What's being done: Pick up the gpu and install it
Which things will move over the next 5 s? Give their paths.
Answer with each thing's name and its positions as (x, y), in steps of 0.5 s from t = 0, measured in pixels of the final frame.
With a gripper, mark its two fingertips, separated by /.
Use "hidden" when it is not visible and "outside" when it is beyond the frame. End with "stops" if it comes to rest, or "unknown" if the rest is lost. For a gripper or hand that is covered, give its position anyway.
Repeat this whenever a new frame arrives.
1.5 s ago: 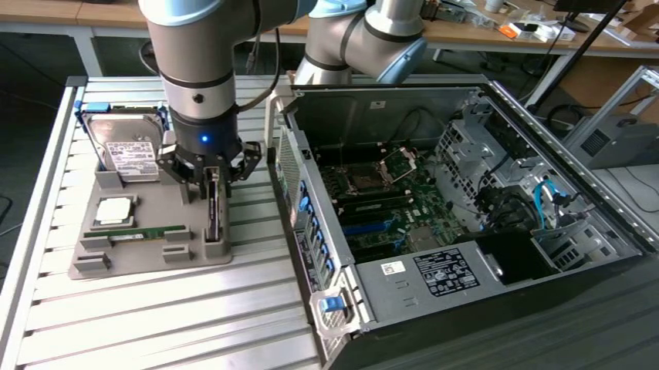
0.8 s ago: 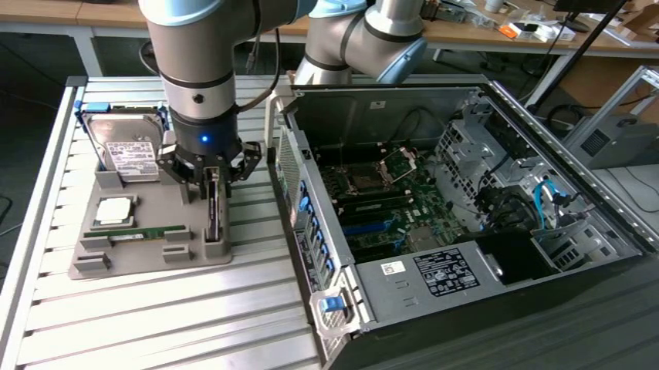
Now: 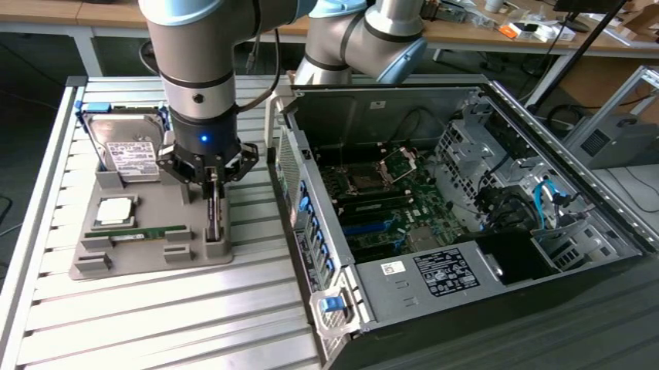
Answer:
graphics card: (214, 205) (214, 205) (214, 205) (214, 203) (214, 202) (214, 200) (214, 197) (213, 192) (213, 188) (212, 184) (211, 180)
gripper: (221, 192)/(210, 193) (221, 192)/(210, 193) (221, 192)/(210, 193) (221, 191)/(210, 192) (221, 189)/(209, 190) (221, 187)/(209, 187) (220, 183)/(209, 183) (220, 179)/(208, 180) (220, 176)/(208, 176) (220, 171)/(207, 172) (219, 168)/(207, 169)

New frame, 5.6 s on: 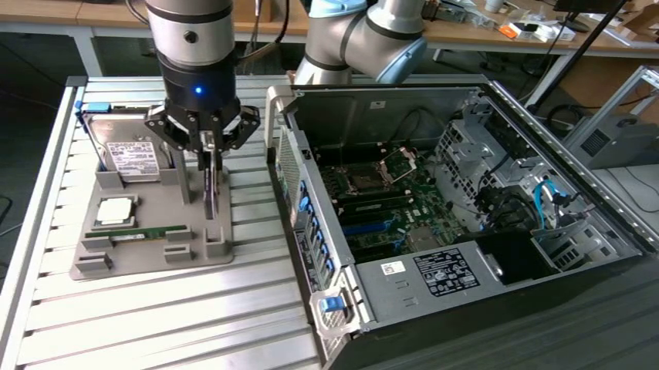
graphics card: (210, 176) (210, 172) (209, 167) (209, 163) (209, 158) (208, 154) (208, 149) (207, 144) (207, 139) (206, 133) (206, 127)
gripper: (219, 163)/(206, 164) (219, 159)/(206, 160) (218, 156)/(206, 156) (218, 151)/(205, 151) (218, 147)/(205, 147) (217, 142)/(204, 143) (217, 138)/(204, 138) (217, 133)/(203, 133) (216, 126)/(202, 126) (216, 121)/(202, 121) (215, 115)/(201, 115)

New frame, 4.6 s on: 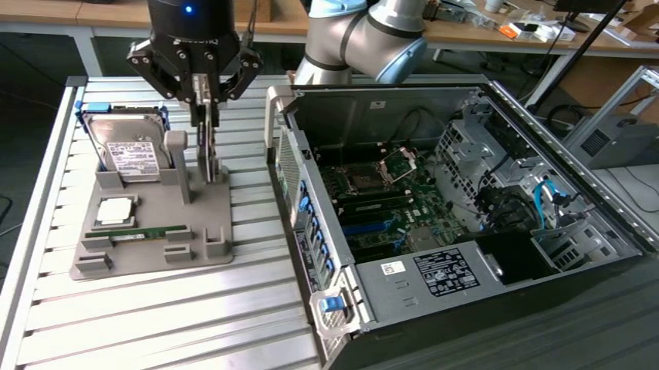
graphics card: (206, 132) (205, 126) (205, 120) (204, 114) (203, 108) (202, 103) (202, 102) (204, 102) (206, 102) (211, 102) (216, 103)
gripper: (216, 120)/(202, 120) (215, 114)/(201, 114) (215, 108)/(200, 108) (214, 100)/(199, 100) (214, 93)/(199, 93) (214, 89)/(198, 89) (214, 89)/(198, 88) (214, 89)/(198, 88) (217, 89)/(201, 88) (222, 89)/(206, 89) (227, 91)/(212, 91)

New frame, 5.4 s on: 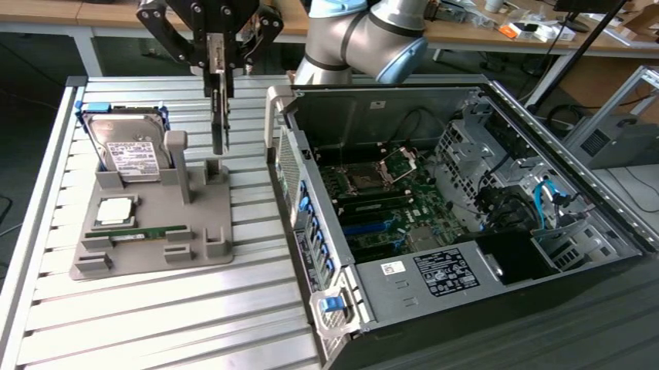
graphics card: (219, 104) (226, 104) (232, 105) (239, 108) (249, 112) (261, 113) (272, 114) (282, 114) (291, 115) (300, 115) (309, 115)
gripper: (231, 91)/(216, 91) (238, 91)/(223, 91) (243, 92)/(228, 92) (247, 97)/(232, 96) (257, 99)/(242, 99) (271, 100)/(257, 100) (281, 101)/(266, 101) (290, 101)/(276, 101) (299, 101)/(285, 101) (307, 101)/(294, 101) (315, 102)/(302, 101)

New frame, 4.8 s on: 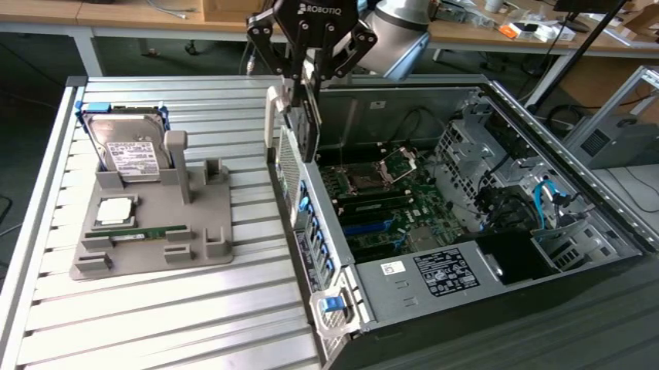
graphics card: (306, 115) (314, 116) (322, 116) (333, 118) (341, 119) (349, 120) (356, 121) (364, 122) (371, 123) (377, 123) (384, 124)
gripper: (312, 101)/(298, 101) (320, 102)/(307, 102) (328, 102)/(315, 102) (339, 104)/(326, 104) (349, 106)/(336, 106) (356, 107)/(343, 107) (363, 108)/(350, 108) (368, 109)/(356, 109) (374, 109)/(362, 109) (381, 110)/(368, 110) (386, 111)/(374, 111)

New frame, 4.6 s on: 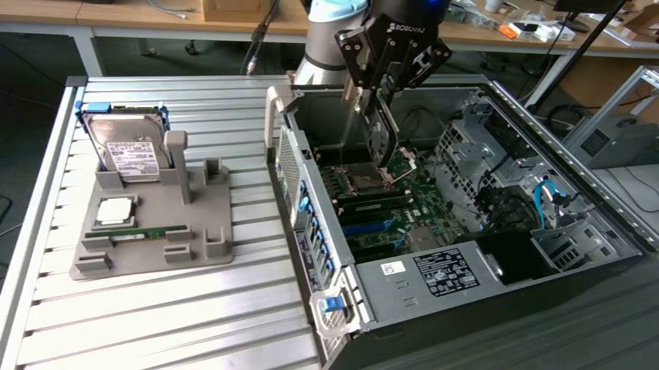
graphics card: (378, 123) (385, 125) (392, 126) (399, 127) (406, 129) (414, 132) (420, 134) (426, 136) (432, 138) (436, 139) (440, 141)
gripper: (382, 110)/(370, 110) (388, 111)/(376, 111) (395, 113)/(383, 113) (403, 114)/(391, 114) (410, 116)/(399, 116) (419, 119)/(408, 119) (425, 122)/(414, 122) (430, 125)/(420, 125) (438, 127)/(427, 128) (442, 130)/(432, 130) (447, 132)/(437, 133)

